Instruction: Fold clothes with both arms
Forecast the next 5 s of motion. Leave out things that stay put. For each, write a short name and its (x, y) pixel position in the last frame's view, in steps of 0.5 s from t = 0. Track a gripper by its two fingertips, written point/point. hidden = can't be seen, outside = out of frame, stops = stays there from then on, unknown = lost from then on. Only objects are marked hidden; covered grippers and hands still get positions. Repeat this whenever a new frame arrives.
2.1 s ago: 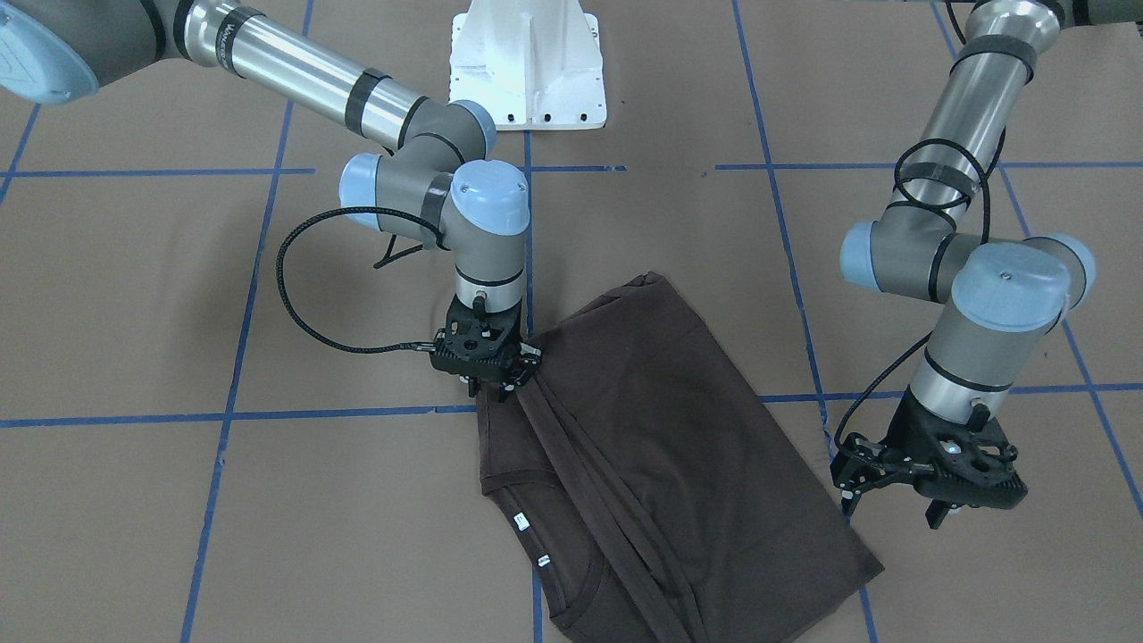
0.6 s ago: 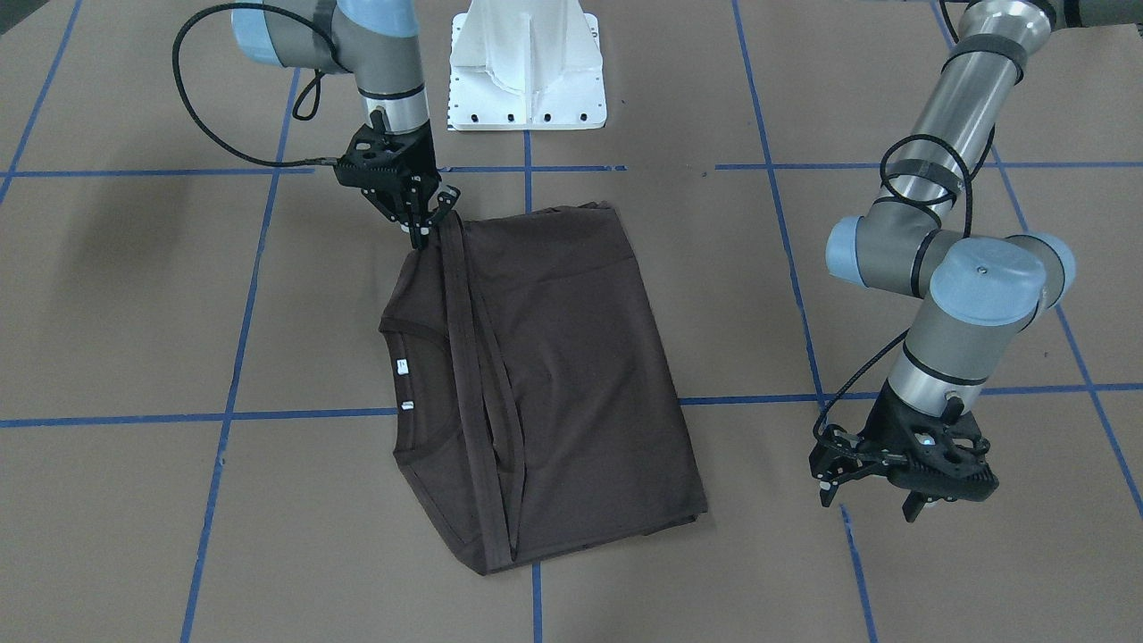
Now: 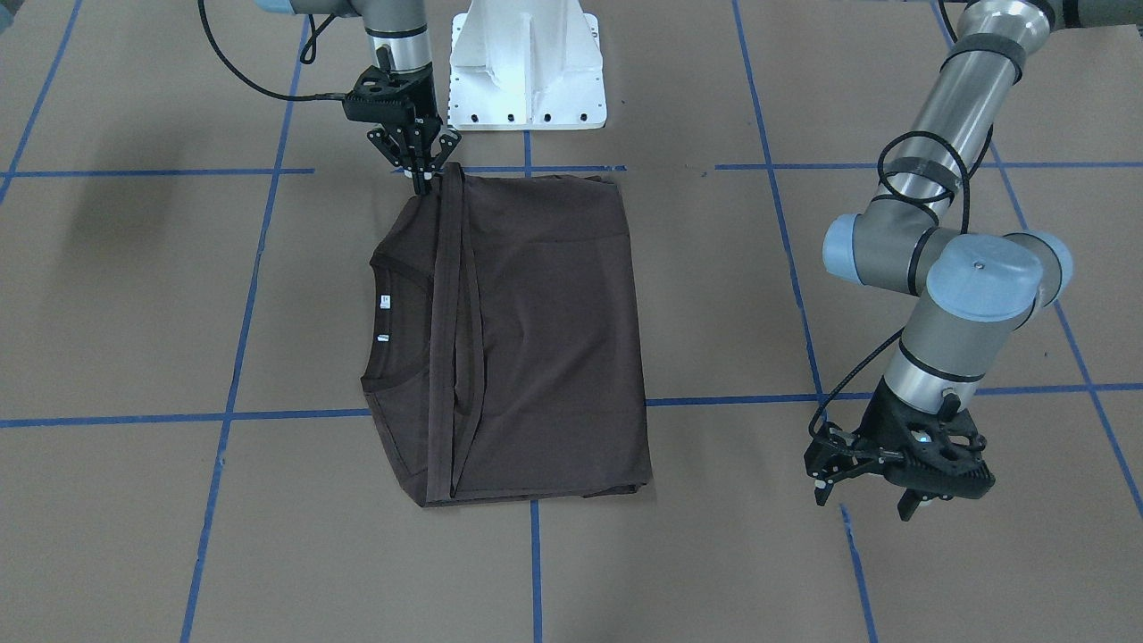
robot's right gripper: (427, 191)/(422, 191) (464, 177)/(419, 179) (476, 167)/(427, 173) (453, 176)/(452, 176) (452, 176)/(452, 176) (431, 180)/(430, 180) (422, 165)/(422, 165) (439, 164)/(410, 165) (466, 211)/(406, 215) (459, 223)/(425, 226) (447, 218)/(443, 218)

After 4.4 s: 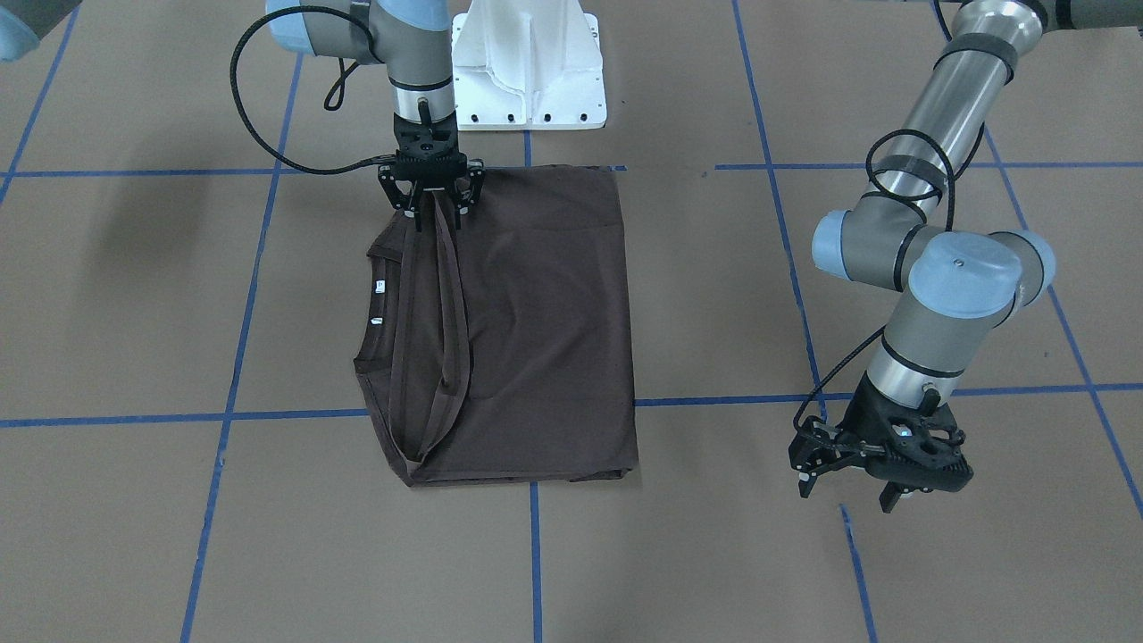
robot's left gripper: (879, 506)/(804, 492) (879, 506)/(804, 492) (875, 505)/(801, 491) (872, 503)/(799, 490) (865, 501)/(792, 487) (760, 402)/(697, 391) (661, 250)/(629, 248) (616, 201)/(594, 201) (612, 191)/(590, 192) (607, 183)/(585, 185) (603, 178)/(581, 179)
robot's right gripper: (460, 224)/(420, 228) (447, 218)/(443, 218) (437, 220)/(437, 220) (402, 218)/(402, 218) (423, 209)/(395, 211) (431, 192)/(372, 203) stops

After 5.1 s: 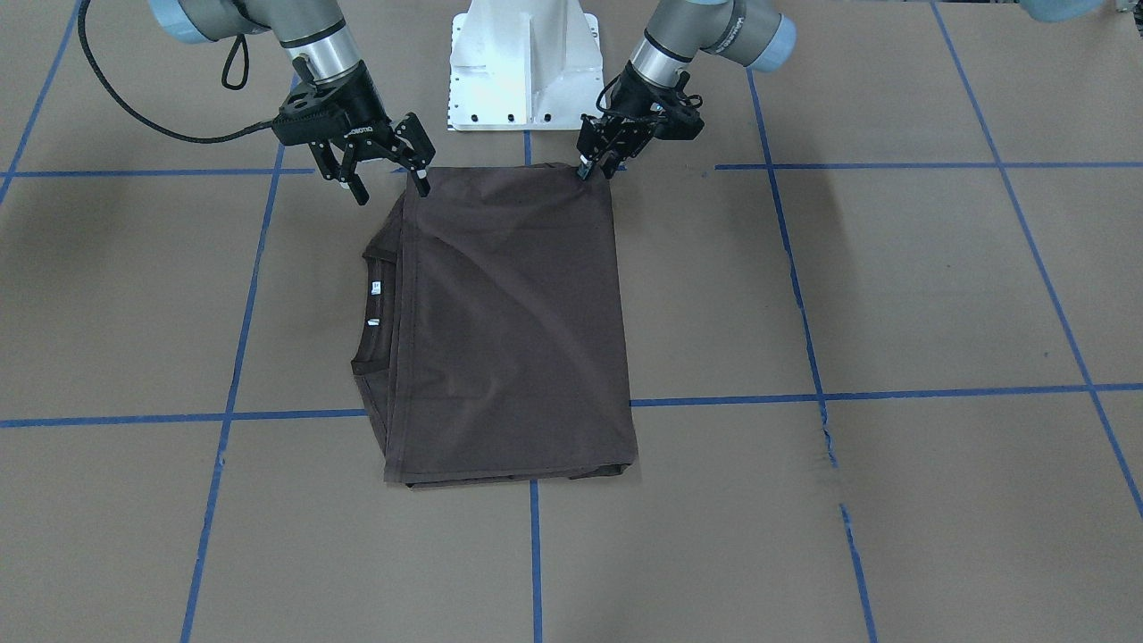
robot's left gripper: (602, 177)/(580, 178) (594, 177)/(579, 177) (584, 175)/(583, 175) (576, 173)/(575, 173) stops
robot's right gripper: (425, 196)/(368, 204) (424, 197)/(368, 205) (420, 203)/(372, 204) (442, 190)/(408, 182) (440, 193)/(406, 184) (433, 202)/(399, 193) (424, 204)/(391, 195) (423, 203)/(392, 194) (423, 203)/(393, 195) (422, 203)/(394, 196) (413, 200)/(410, 200)

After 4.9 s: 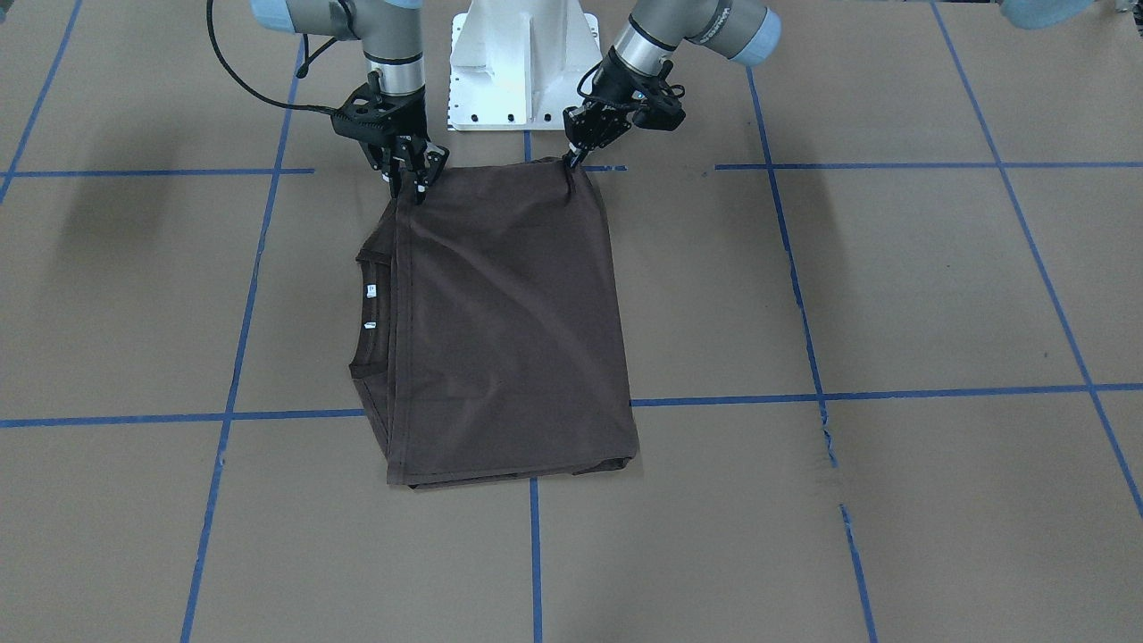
dark brown T-shirt: (498, 325) (506, 290) (515, 255) (523, 220) (526, 257) (529, 298) stops
robot's left gripper: (570, 168)/(569, 168) (568, 164)/(567, 164) (573, 86)/(572, 86) (592, 63)/(591, 63) (613, 180)/(612, 180) (639, 286)/(638, 286) (645, 327)/(643, 328) (682, 327)/(633, 324) (700, 327)/(639, 321) stops
robot's right gripper: (415, 202)/(406, 199) (418, 193)/(417, 193) (416, 134)/(414, 133) (419, 131)/(417, 130) (431, 236)/(429, 235) (441, 315)/(439, 314) (436, 335)/(435, 335) (485, 330)/(444, 321) (540, 292)/(478, 290) (533, 309)/(473, 307) (494, 365)/(429, 361)

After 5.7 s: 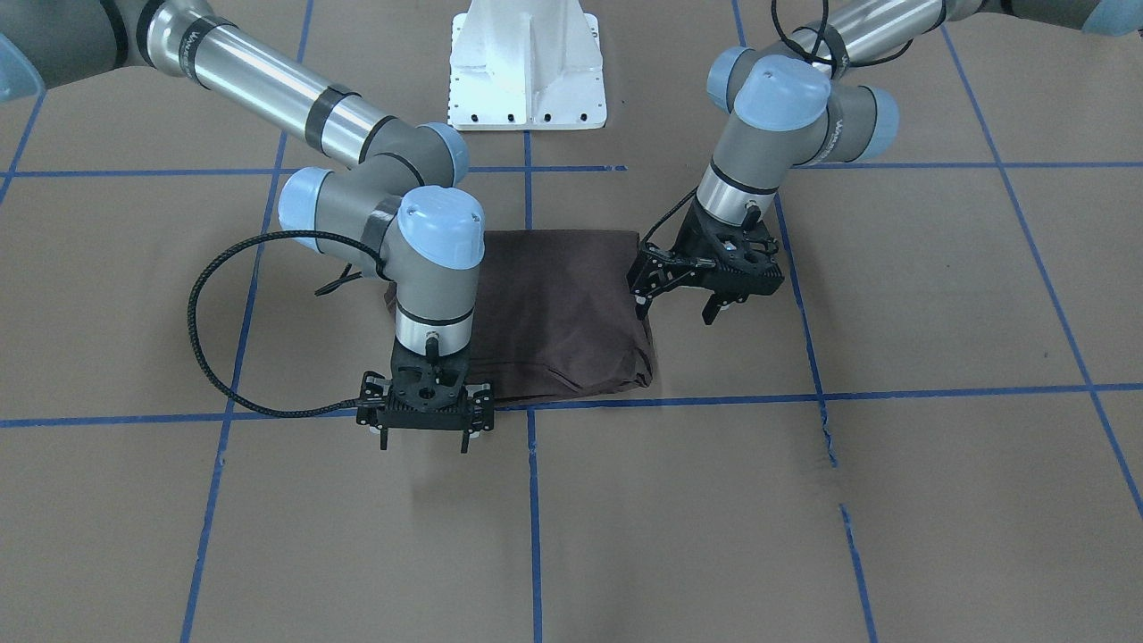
robot's left gripper: (700, 322)/(639, 318) (669, 342)/(608, 344) (678, 362)/(618, 368) (715, 390)/(655, 397) (766, 420)/(699, 421) (792, 371)/(720, 363) (1012, 305)/(925, 289) outside outside outside outside
robot's right gripper: (465, 450)/(391, 449) (467, 438)/(392, 440) (460, 433)/(385, 436) (455, 434)/(380, 436) (451, 434)/(376, 435) (384, 417)/(306, 423) (95, 357)/(2, 377) outside outside outside outside

